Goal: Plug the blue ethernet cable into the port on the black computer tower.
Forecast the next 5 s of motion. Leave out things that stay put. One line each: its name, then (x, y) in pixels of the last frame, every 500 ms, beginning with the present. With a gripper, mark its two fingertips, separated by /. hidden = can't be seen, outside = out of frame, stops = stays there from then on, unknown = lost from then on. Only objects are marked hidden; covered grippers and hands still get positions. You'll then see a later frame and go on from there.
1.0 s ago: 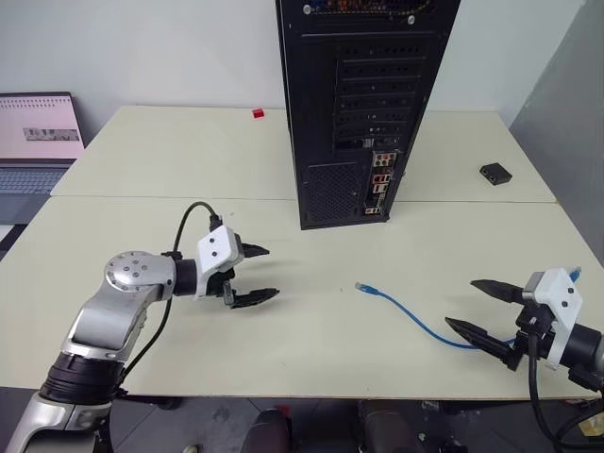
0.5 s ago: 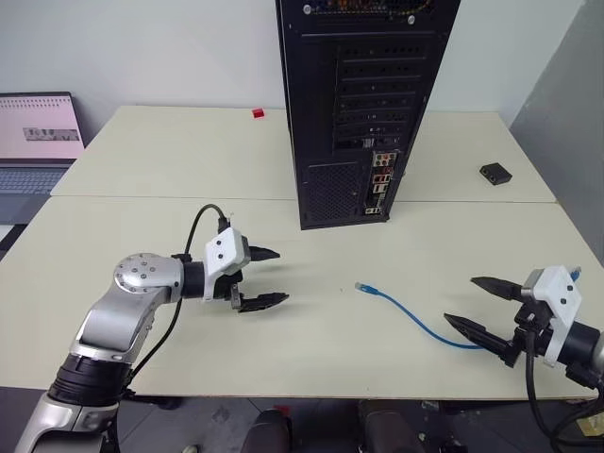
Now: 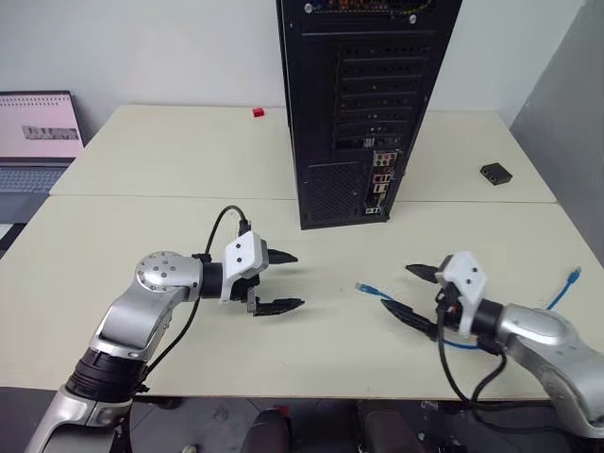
blue ethernet cable: (475, 318) (475, 318) (467, 318) (447, 319) (444, 319) (440, 318) (441, 317) (441, 315) (440, 311) stops
left gripper: (298, 260)/(305, 301) (304, 275)/(305, 320) (310, 281)/(309, 327) (320, 282)/(318, 327) (323, 286)/(321, 317) (322, 296)/(322, 306) (327, 292)/(327, 301) (334, 279)/(328, 293) (333, 272)/(326, 286) stops
right gripper: (405, 266)/(380, 300) (385, 278)/(370, 301) (365, 287)/(358, 301) (340, 295)/(338, 304) (335, 298)/(333, 307) (329, 295)/(328, 304) (356, 276)/(350, 304) (355, 263)/(341, 294) (345, 269)/(329, 296) (336, 273)/(326, 288) (333, 275)/(329, 282)

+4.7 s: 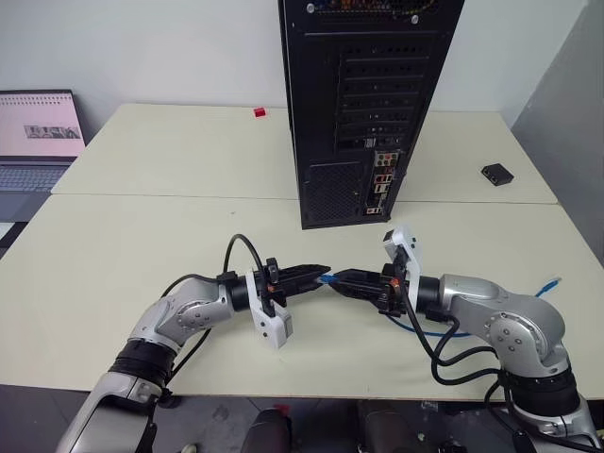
blue ethernet cable: (438, 310) (437, 311) (444, 303) (453, 289) (453, 276) (451, 275) (451, 275) (451, 276) (451, 275) stops
left gripper: (331, 268)/(325, 283) (331, 267)/(324, 282) (322, 251)/(325, 276) (308, 227)/(329, 261) (302, 212)/(341, 234) (301, 209)/(339, 230) stops
right gripper: (333, 275)/(328, 283) (332, 275)/(330, 282) (347, 252)/(344, 259) (370, 215)/(367, 220) (385, 185)/(380, 187) (382, 183)/(377, 185) (382, 184)/(377, 186) (383, 189)/(378, 191) (384, 185)/(378, 187) stops

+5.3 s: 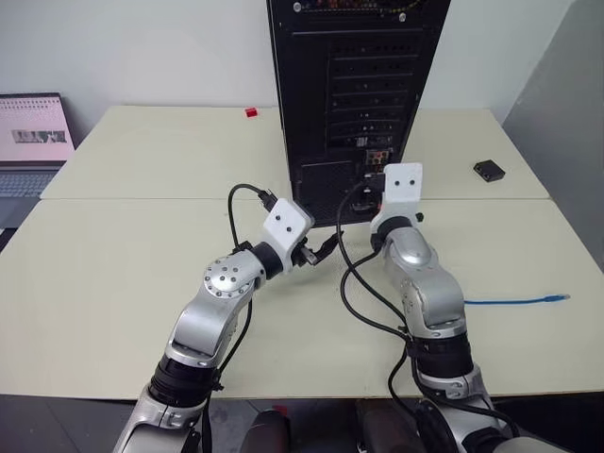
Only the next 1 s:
left gripper: (305, 209)/(343, 230) (294, 198)/(332, 222) (277, 190)/(297, 216)
right gripper: (378, 178)/(373, 180) (389, 188)/(367, 193) (420, 198)/(383, 223)

